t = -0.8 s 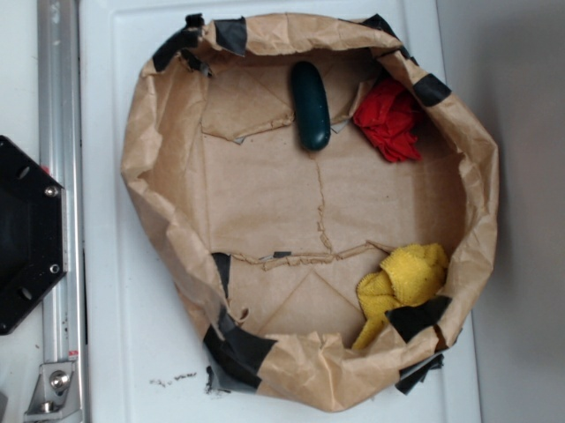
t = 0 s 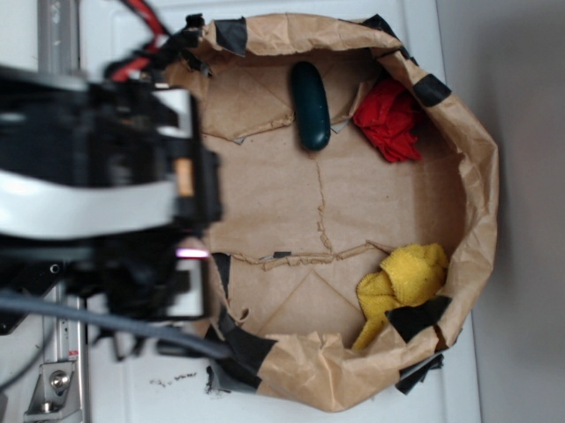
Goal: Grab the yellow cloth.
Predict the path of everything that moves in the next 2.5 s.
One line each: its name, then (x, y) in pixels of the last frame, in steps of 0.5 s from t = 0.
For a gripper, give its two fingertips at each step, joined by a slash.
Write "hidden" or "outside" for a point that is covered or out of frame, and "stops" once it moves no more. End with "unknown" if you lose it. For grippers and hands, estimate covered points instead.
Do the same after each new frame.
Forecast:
yellow cloth: (400, 289) (400, 294) (399, 299) (394, 293) (385, 279) (379, 268)
black robot gripper: (179, 119)/(187, 289) (280, 186)/(259, 312) (382, 253)/(331, 335) (413, 272)/(361, 324) (397, 259)/(365, 292) (385, 249)/(367, 266)

